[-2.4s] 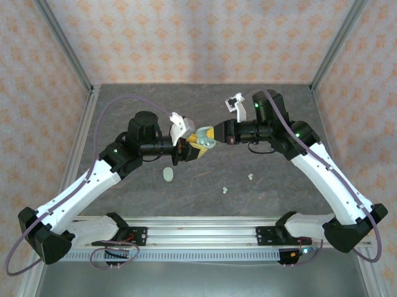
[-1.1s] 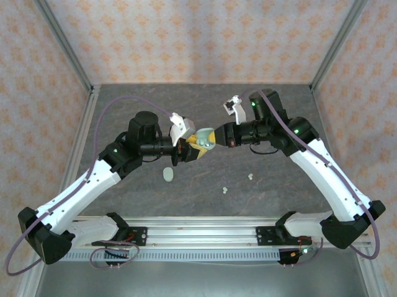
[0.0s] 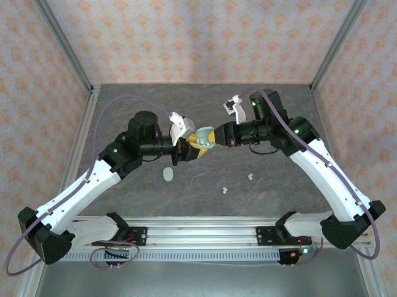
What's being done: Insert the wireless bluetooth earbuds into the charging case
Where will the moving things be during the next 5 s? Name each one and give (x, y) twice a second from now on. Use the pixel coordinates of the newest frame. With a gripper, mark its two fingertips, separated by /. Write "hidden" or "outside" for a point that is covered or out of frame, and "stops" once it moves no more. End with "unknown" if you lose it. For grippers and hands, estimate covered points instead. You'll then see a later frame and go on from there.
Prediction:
mint green charging case: (205, 138) (205, 137) (206, 137) (206, 134) (206, 131) (207, 127) (206, 127) (206, 127) (205, 127) (204, 126) (207, 130)
mint green earbud: (207, 143) (207, 142) (209, 141) (209, 138) (209, 136) (210, 133) (210, 132) (210, 130) (209, 130) (208, 129) hidden
mint green earbud: (201, 141) (201, 140) (202, 140) (202, 137) (203, 134) (203, 131) (202, 131) (202, 130) (201, 130) (200, 130) hidden
robot's left gripper: (203, 142)/(205, 148) (203, 142)/(205, 147) (203, 141)/(205, 147) (205, 137)/(207, 143) (206, 134)/(209, 140) (207, 130)/(210, 139) stops
robot's right gripper: (211, 138)/(212, 138) (209, 138)/(214, 137) (217, 129)/(226, 130) (211, 130)/(219, 137) (208, 128)/(211, 132) (208, 127)/(210, 130) (207, 127)/(209, 130) (208, 126)/(213, 134) (216, 120)/(220, 128) (210, 116)/(215, 125) (213, 112)/(218, 123)

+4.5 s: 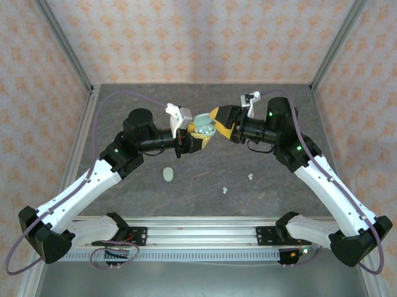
mint green charging case: (204, 126) (207, 130) (207, 129) (208, 127) (210, 126) (211, 125) (205, 129) (196, 134) stops
robot's left gripper: (207, 130)/(209, 137) (207, 130)/(210, 138) (207, 130)/(210, 137) (209, 128)/(212, 135) (207, 125)/(214, 138) (169, 112)/(188, 130) (153, 129)/(175, 133) (143, 144)/(165, 143) (139, 147)/(161, 144) (141, 160)/(160, 157) (156, 177)/(172, 174)
robot's right gripper: (210, 116)/(215, 125) (213, 112)/(218, 123) (209, 117)/(214, 128) (209, 126)/(211, 130) (208, 126)/(210, 130) (216, 123)/(218, 126) (209, 128)/(212, 132) (197, 133)/(200, 136) (193, 129)/(199, 135) (205, 130)/(213, 137) (218, 144)/(228, 151)

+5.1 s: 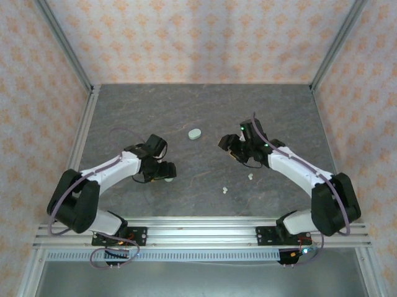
mint green charging case: (168, 174) (172, 175) (194, 174) (197, 176) hidden hidden hidden hidden hidden hidden hidden
robot's left gripper: (157, 178)/(173, 175) (169, 173)/(177, 173) (193, 170)/(200, 174) (197, 170)/(207, 178) (195, 165)/(206, 175) (196, 173)/(205, 181) (196, 174)/(201, 180) (206, 160)/(211, 166) (214, 160)/(217, 166) (215, 162)/(219, 169) (212, 152)/(219, 164)
robot's right gripper: (220, 145)/(230, 152) (229, 147)/(239, 155) (236, 148)/(246, 156) (238, 151)/(248, 159) (240, 154)/(250, 162) (240, 156)/(250, 165) (237, 158)/(245, 168) (225, 157)/(231, 166) (215, 158)/(222, 166) (214, 160)/(217, 164) (214, 160)/(216, 163)

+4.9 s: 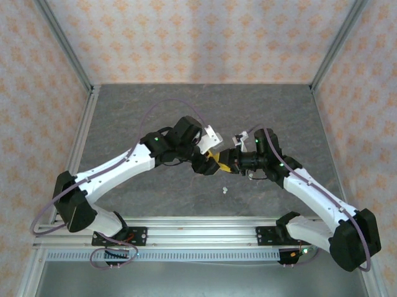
mint green charging case: hidden (215, 147) (214, 134) (214, 126) stops
robot's left gripper: (213, 157)/(219, 167) (187, 129)/(202, 143) (190, 130)/(200, 144) (200, 126)/(209, 139) (210, 122)/(216, 133) (215, 124)/(219, 132) (215, 121)/(220, 130) (216, 121)/(222, 133) (217, 123)/(221, 132) (216, 122)/(222, 133) (217, 125)/(221, 131)
robot's right gripper: (214, 161)/(216, 163) (217, 144)/(218, 147) (217, 125)/(217, 129) stops

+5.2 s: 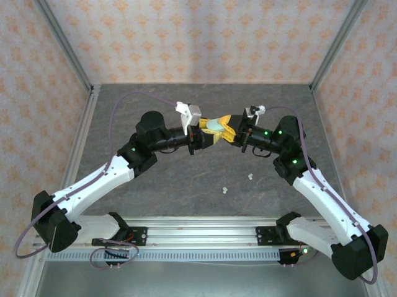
mint green charging case: (215, 126) (212, 131) (210, 136) (210, 138) (209, 137) (208, 135) (209, 136) (210, 137) (213, 135) (212, 133) (209, 133)
robot's left gripper: (218, 125)/(220, 131) (213, 131)/(216, 137) (212, 138)/(213, 144) (212, 141)/(214, 147) (211, 140)/(213, 145) (209, 137)/(211, 143) (211, 143)/(212, 149) (212, 142)/(213, 148) (210, 136)/(214, 151) (204, 135)/(208, 151) (209, 135)/(212, 149)
robot's right gripper: (219, 123)/(218, 127) (230, 117)/(230, 126) (227, 139)/(233, 133) (217, 146)/(223, 138) (216, 142)/(218, 138) (214, 135)/(217, 132) (213, 128)/(217, 126) (213, 133)/(215, 131) (216, 129)/(217, 129) (216, 128)/(216, 127) (213, 128)/(214, 127)

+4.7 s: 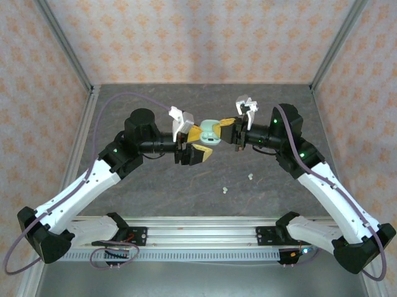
mint green charging case: (210, 132) (209, 133) (209, 134) (208, 134) (205, 137) (204, 140) (205, 140) (205, 140) (205, 140) (205, 139) (204, 136)
robot's left gripper: (207, 135)/(212, 150) (209, 134)/(213, 149) (211, 138)/(213, 145) (210, 140)/(211, 145) (204, 139)/(207, 144) (202, 142)/(205, 147) (204, 142)/(206, 147) (205, 143)/(207, 148) (205, 143)/(207, 147) (205, 142)/(207, 147) (204, 140)/(206, 144)
robot's right gripper: (214, 127)/(215, 126) (213, 128)/(214, 127) (212, 128)/(213, 127) (211, 131)/(214, 126) (220, 131)/(227, 128) (224, 144)/(233, 141) (212, 147)/(220, 140) (209, 140)/(217, 131) (212, 148)/(220, 133) (208, 148)/(217, 134) (207, 143)/(214, 132)

